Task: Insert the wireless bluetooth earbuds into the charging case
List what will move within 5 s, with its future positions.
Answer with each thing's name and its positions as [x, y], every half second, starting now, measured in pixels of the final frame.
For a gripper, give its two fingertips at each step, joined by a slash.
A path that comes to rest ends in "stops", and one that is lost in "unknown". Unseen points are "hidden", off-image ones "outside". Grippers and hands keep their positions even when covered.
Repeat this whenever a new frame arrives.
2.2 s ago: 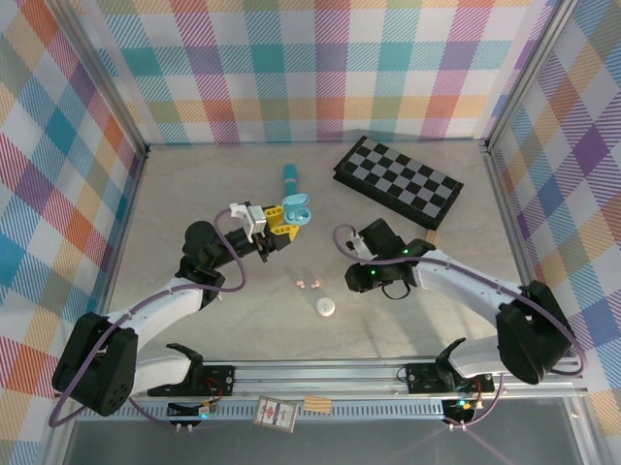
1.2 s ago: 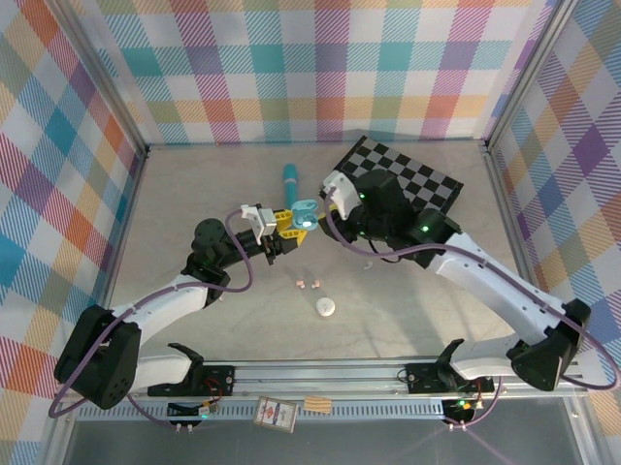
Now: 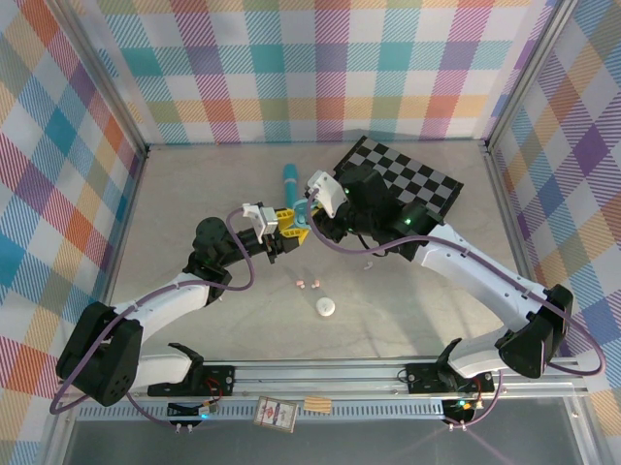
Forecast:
blue charging case: [305, 213] [305, 213] [306, 212] [307, 212] [307, 213] [307, 215] [305, 215] [304, 213] [314, 212] [331, 212] [334, 212]
robot's left gripper: [302, 218]/[307, 228] [302, 218]/[307, 228] [302, 217]/[307, 227] [302, 217]/[307, 227] [303, 218]/[307, 228] [302, 217]/[307, 227] [301, 214]/[305, 224] [300, 213]/[305, 223] [296, 208]/[305, 226] [291, 218]/[311, 249] [291, 232]/[311, 263]
robot's right gripper: [310, 217]/[315, 210] [309, 219]/[316, 210] [309, 220]/[319, 208] [321, 208]/[334, 198] [313, 188]/[328, 181] [310, 202]/[327, 194] [314, 205]/[330, 202] [305, 207]/[310, 215] [307, 208]/[309, 212] [335, 205]/[340, 209] [328, 203]/[334, 207]

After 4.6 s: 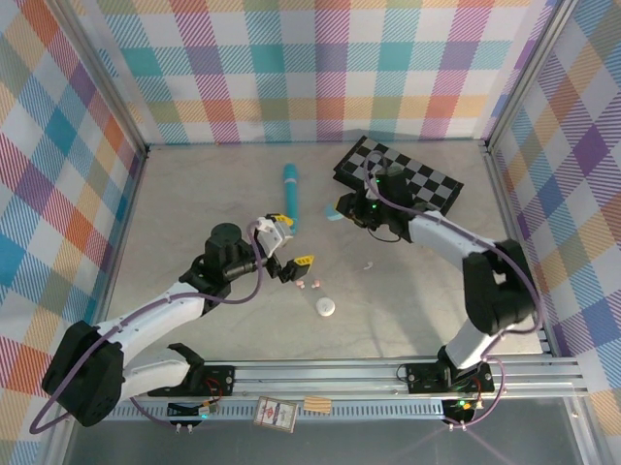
pink charging case: hidden hidden hidden hidden hidden hidden [287, 233] [312, 238] [319, 233] [320, 224] [321, 216]
robot's left gripper: [294, 224]/[312, 256] [290, 232]/[310, 262] [257, 219]/[286, 238] [239, 221]/[266, 235] [248, 236]/[265, 247] [253, 237]/[262, 243] [278, 231]/[286, 238] [309, 235]/[315, 245] [317, 239]/[321, 250] [315, 235]/[322, 250] [298, 209]/[314, 235]
robot's right gripper: [336, 208]/[341, 212] [327, 205]/[333, 208] [329, 202]/[348, 210] [342, 199]/[365, 204] [345, 209]/[368, 214] [343, 211]/[365, 216] [336, 214]/[353, 220] [329, 227]/[341, 234] [323, 237]/[331, 243] [322, 236]/[325, 238] [327, 214]/[328, 217]

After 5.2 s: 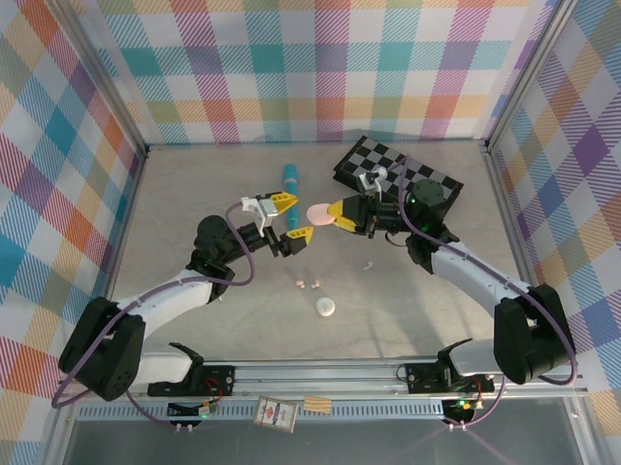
pink charging case: [321, 214] [317, 213] [315, 214] [313, 214] [311, 214] [311, 216] [311, 225] [310, 233] [310, 235] [310, 238] [310, 241]
robot's left gripper: [298, 201]/[312, 227] [312, 208]/[319, 231] [316, 209]/[320, 229] [317, 211]/[320, 226] [317, 210]/[321, 226] [318, 213]/[321, 226] [316, 224]/[318, 236] [314, 237]/[316, 248] [316, 242]/[317, 253] stops
robot's right gripper: [329, 212]/[329, 215] [326, 212]/[325, 216] [323, 212]/[323, 216] [321, 210]/[321, 214] [321, 209]/[320, 214] [321, 211]/[321, 215] [327, 202]/[338, 203] [317, 240]/[333, 215] [311, 247]/[325, 220] [310, 248]/[324, 221] [312, 234]/[330, 208]

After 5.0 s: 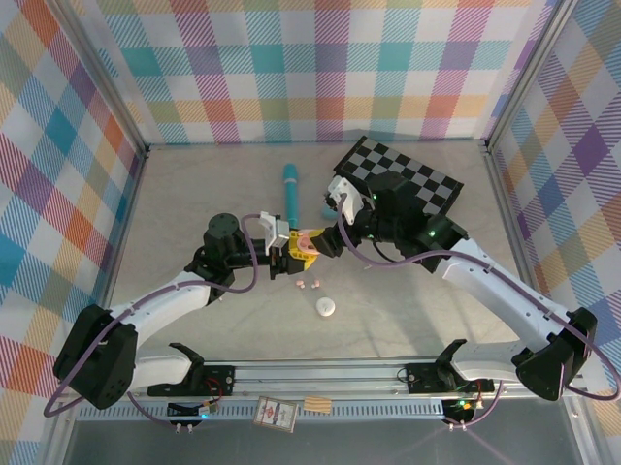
pink earbud: [316, 284] [316, 284] [316, 284] [316, 284] [316, 284] [313, 286] [311, 287] [308, 287] [311, 287] [329, 278] [341, 276]
robot's left gripper: [315, 245]/[316, 256] [313, 244]/[315, 255] [307, 242]/[309, 253] [303, 240]/[306, 251] stops
robot's right gripper: [312, 234]/[330, 208] [319, 230]/[339, 204] [353, 215]/[373, 219] [322, 265]/[333, 271] [311, 275]/[321, 280] [308, 278]/[317, 282] [306, 280]/[314, 283] [306, 282]/[313, 284] [307, 284]/[312, 285] [329, 272]/[333, 273] [343, 271]/[347, 272]

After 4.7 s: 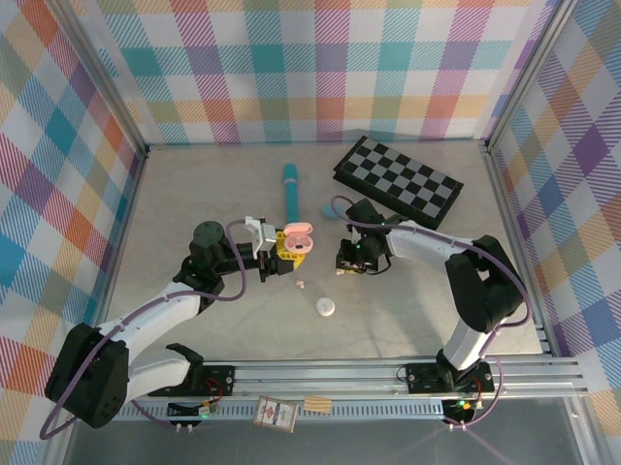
pink earbud: [340, 272] [343, 278] [344, 282] [342, 281] [338, 281] [336, 281] [334, 281] [337, 280] [349, 275] [355, 283] [353, 282]
robot's right gripper: [339, 268]/[344, 269] [343, 276]/[349, 277] [338, 277]/[349, 279] [337, 277]/[345, 279] [334, 274]/[341, 277] [332, 275]/[339, 277] [333, 276]/[339, 279] [334, 276]/[338, 277] [348, 270]/[353, 271] [355, 278]/[359, 279] [346, 278]/[358, 281]

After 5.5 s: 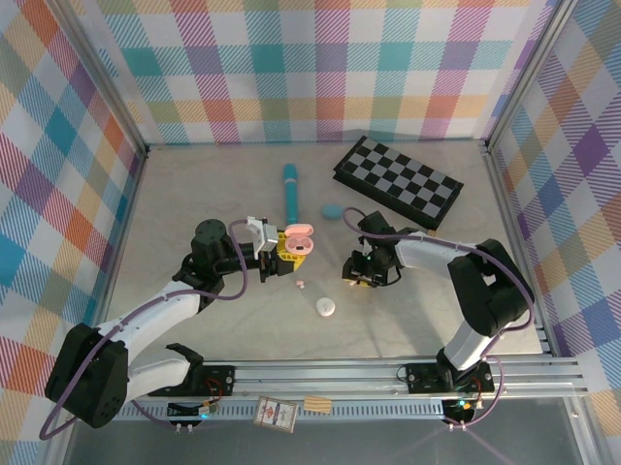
pink earbud: [352, 282] [348, 280] [347, 280] [347, 281] [346, 282] [345, 285] [347, 285] [357, 287] [359, 302] [351, 316] [351, 316]
robot's right gripper: [345, 279]/[356, 282] [341, 273]/[351, 276] [341, 274]/[352, 276] [338, 273]/[348, 274] [338, 277]/[346, 278] [339, 281]/[345, 281] [342, 281]/[345, 281] [357, 270]/[361, 271] [364, 271]/[370, 271] [348, 286]/[364, 286] [348, 307]/[359, 313]

